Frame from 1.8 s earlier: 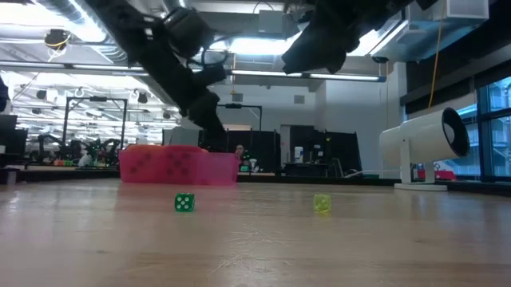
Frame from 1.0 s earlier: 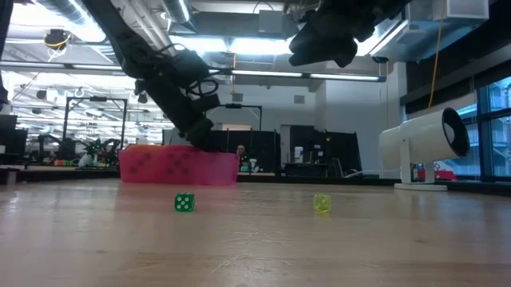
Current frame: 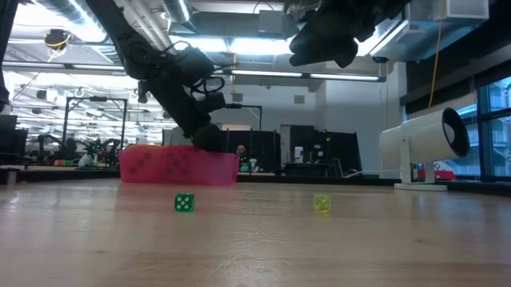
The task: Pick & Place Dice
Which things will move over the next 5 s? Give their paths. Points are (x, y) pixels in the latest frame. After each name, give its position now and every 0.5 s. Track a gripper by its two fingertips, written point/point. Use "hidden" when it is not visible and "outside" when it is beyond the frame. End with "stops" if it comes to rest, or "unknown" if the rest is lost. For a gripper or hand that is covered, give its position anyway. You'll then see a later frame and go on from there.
robot's left gripper: (217, 151)/(220, 155) (220, 117)/(222, 120) (192, 119)/(191, 119) (189, 116)/(185, 117) (190, 116)/(185, 116) (204, 104)/(199, 105) (207, 101)/(202, 102) (206, 101)/(202, 103) (207, 98)/(202, 100) (182, 57)/(181, 59) (173, 37)/(174, 39)
robot's right gripper: (291, 49)/(291, 63) (290, 48)/(292, 64) (295, 57)/(297, 72) outside outside outside outside outside (432, 191)/(434, 192) (278, 116)/(283, 117) (240, 88)/(244, 90)

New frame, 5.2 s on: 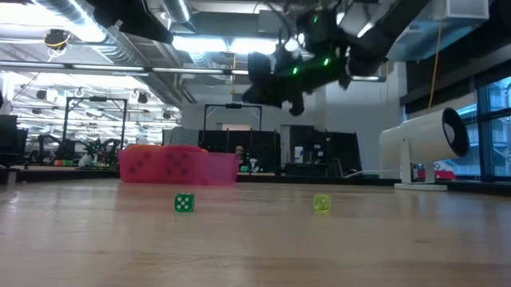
robot's left gripper: (173, 38)/(173, 41) (173, 39)/(173, 42) (165, 50)/(165, 53) (165, 51)/(164, 53) (165, 51)/(164, 53) (165, 52)/(165, 53) (163, 80)/(164, 83) (164, 82)/(164, 85) (164, 82)/(164, 85) (166, 80)/(166, 83) (167, 79)/(167, 81)
robot's right gripper: (242, 98)/(246, 101) (219, 133)/(224, 134) (211, 130)/(220, 131) (206, 132)/(216, 133) (210, 115)/(213, 115) (208, 127)/(220, 128) (222, 138)/(235, 140) (227, 142)/(239, 146) (221, 136)/(231, 136) (214, 138)/(223, 134) (209, 136)/(219, 132)

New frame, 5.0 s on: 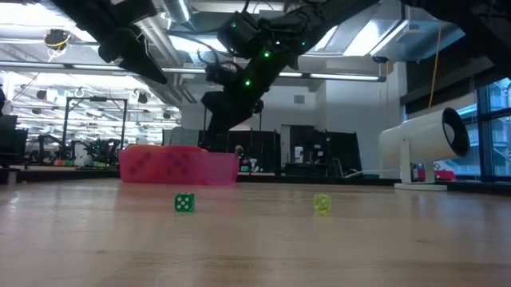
robot's left gripper: (167, 79)/(167, 81) (184, 81)/(184, 84) (189, 112)/(191, 113) (207, 122)/(210, 124) (218, 133)/(222, 135) (212, 137)/(216, 139) (205, 114)/(208, 114) (184, 74)/(180, 68) (137, 88)/(123, 76) (25, 133)/outside outside
robot's right gripper: (209, 136)/(219, 132) (210, 138)/(216, 131) (208, 135)/(214, 128) (212, 134)/(220, 131) (208, 130)/(215, 130) (213, 131)/(220, 131) (250, 103)/(254, 102) (299, 85)/(298, 87) (315, 117)/(309, 119) (310, 114)/(304, 116) (306, 115)/(301, 115)

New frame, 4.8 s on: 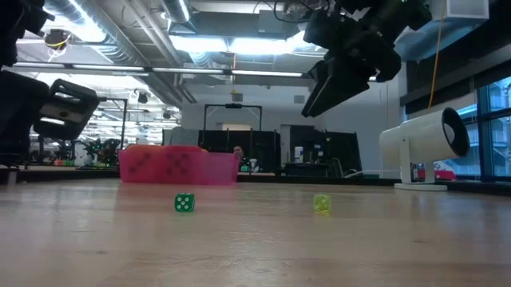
robot's left gripper: outside outside outside outside (63, 189)/(40, 194) (205, 143)/(202, 148) (223, 130)/(223, 133) (218, 142)/(220, 143) (212, 156)/(214, 159) (223, 139)/(225, 141) (211, 130)/(211, 131)

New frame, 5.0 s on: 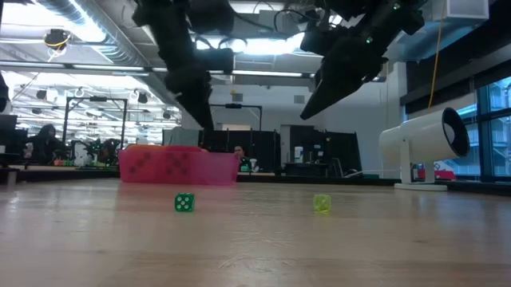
small yellow die: (322, 203) (322, 203) (321, 203) (321, 203) (318, 202) (281, 175) hidden hidden hidden hidden hidden
robot's left gripper: (211, 130)/(211, 131) (204, 146)/(203, 151) (209, 138)/(207, 142) (209, 132)/(207, 136) (204, 130)/(201, 134) (185, 80)/(182, 81) (179, 74)/(178, 76) (169, 84)/(167, 85) (168, 84)/(167, 85) (168, 85)/(167, 85) (175, 88)/(171, 86)
robot's right gripper: (304, 116)/(302, 118) (314, 111)/(301, 119) (318, 173)/(305, 172) (321, 206)/(312, 203) (317, 205)/(313, 204) (262, 162)/(263, 159) (206, 107)/(209, 106) (213, 138)/(217, 136) (212, 138)/(218, 137) (207, 136)/(214, 134) (234, 110)/(240, 108)

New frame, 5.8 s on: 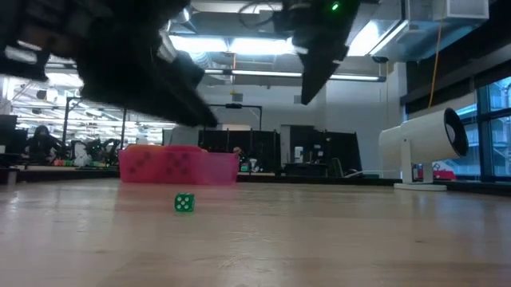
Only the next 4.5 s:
small green die: (184, 203) (184, 203) (184, 203) (186, 202) (188, 202) (199, 202) (213, 152) (221, 140) hidden hidden
robot's left gripper: (205, 119)/(187, 117) (191, 119)/(166, 116) (196, 184)/(180, 186) (188, 194)/(172, 196) (185, 196)/(174, 198) (192, 206)/(184, 208) (212, 156)/(208, 157) (222, 135)/(223, 136) (229, 142)/(230, 143) (217, 168)/(217, 169)
robot's right gripper: (304, 104)/(307, 101) (357, 137)/(359, 129) (366, 149)/(368, 140) (368, 150)/(370, 142) (369, 150)/(370, 142) (369, 150)/(370, 142) (366, 152)/(369, 144) (360, 153)/(363, 146) (355, 153)/(357, 146) (354, 152)/(357, 146)

